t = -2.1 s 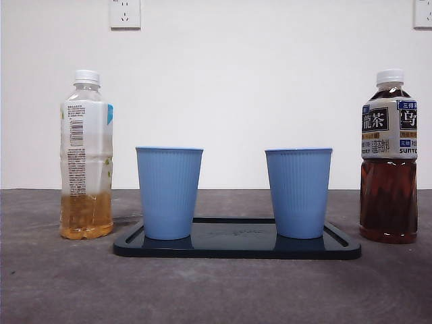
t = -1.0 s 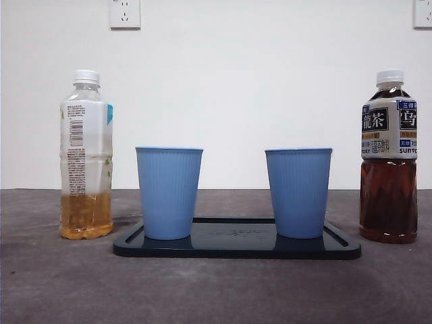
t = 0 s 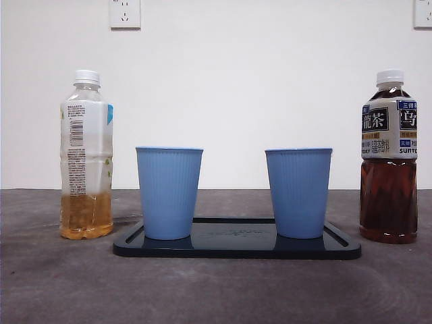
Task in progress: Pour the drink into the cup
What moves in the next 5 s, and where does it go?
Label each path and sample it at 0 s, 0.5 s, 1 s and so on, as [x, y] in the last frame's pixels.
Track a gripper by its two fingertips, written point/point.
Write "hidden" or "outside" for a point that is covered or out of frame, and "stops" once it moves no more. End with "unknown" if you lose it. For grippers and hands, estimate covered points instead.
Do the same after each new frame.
dark oolong tea bottle: [389, 157] [389, 157] [389, 157] [390, 157] [401, 133] [421, 89] [418, 82] [401, 88] [394, 94] [389, 99] [387, 100]
right gripper: outside outside [376, 128]/[431, 141] [364, 142]/[410, 154] [375, 125]/[407, 135] [398, 90]/[423, 101] [403, 94]/[420, 100] [390, 106]/[404, 109] [389, 112]/[402, 114] [390, 118]/[403, 118] [389, 118]/[402, 118]

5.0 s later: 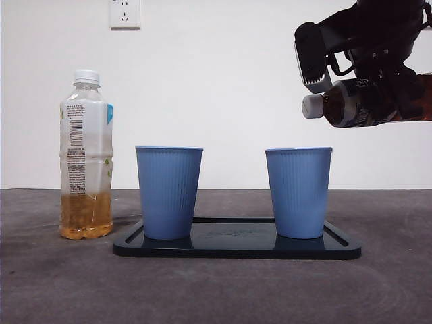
dark oolong tea bottle: [387, 100] [381, 93] [386, 64] [394, 89] [381, 134] [372, 157] [380, 158] [385, 157] stops
left gripper: outside outside outside outside outside outside outside [30, 51]/[0, 67] [59, 97]/[20, 112] [103, 169]/[51, 181] [114, 186]/[74, 195]
right gripper: [389, 118]/[402, 118] [368, 110]/[383, 112] [367, 66]/[390, 76] [371, 86]/[399, 93] [356, 125]/[387, 132] [346, 145]/[379, 152] [344, 146]/[393, 151] [373, 127]/[421, 132] outside outside outside

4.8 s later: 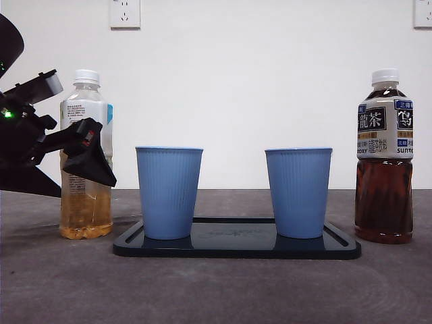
white-labeled bottle of yellow drink: [86, 157] [85, 156] [63, 143] [44, 89] [44, 80] [55, 87] [69, 91] [75, 94] [66, 77] [77, 63] [86, 101]
left gripper: [115, 184]/[68, 195] [111, 189]/[80, 194] [79, 181]/[49, 182] [24, 122]/[8, 120] [13, 104]/[7, 103] [23, 107]/[14, 108] [38, 108]/[25, 110] [45, 110]/[31, 111] [38, 104]/[23, 105] [84, 101]/[56, 97] [104, 139]/[73, 138]
right gripper: outside [420, 46]/[431, 57] [419, 45]/[431, 56] [403, 37]/[431, 50] [391, 29]/[431, 43] [383, 23]/[431, 37] [379, 19]/[431, 34] stops

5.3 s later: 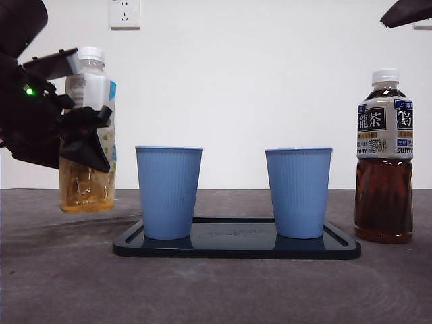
white-labeled bottle of yellow drink: [89, 132] [87, 152] [84, 156] stops
left gripper: [108, 170]/[78, 171] [116, 180]/[76, 181] [119, 179]/[68, 183] [95, 153]/[35, 161] outside outside outside outside outside outside outside
right gripper: [381, 22]/[431, 36] [384, 26]/[431, 40] [388, 30]/[431, 44] [394, 35]/[431, 48] [368, 67]/[431, 79] [339, 97]/[431, 107] [331, 90]/[431, 101] [331, 90]/[431, 101] [331, 90]/[431, 101] [331, 90]/[431, 101] [339, 77]/[431, 88]

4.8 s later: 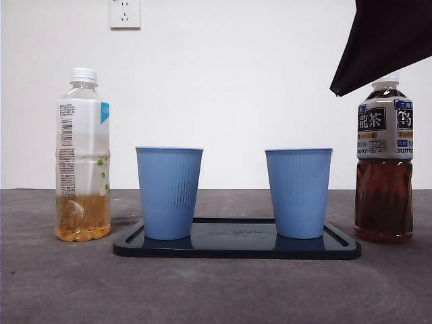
right gripper: [331, 90]/[431, 101] [347, 60]/[431, 73] outside outside outside outside outside outside outside outside outside

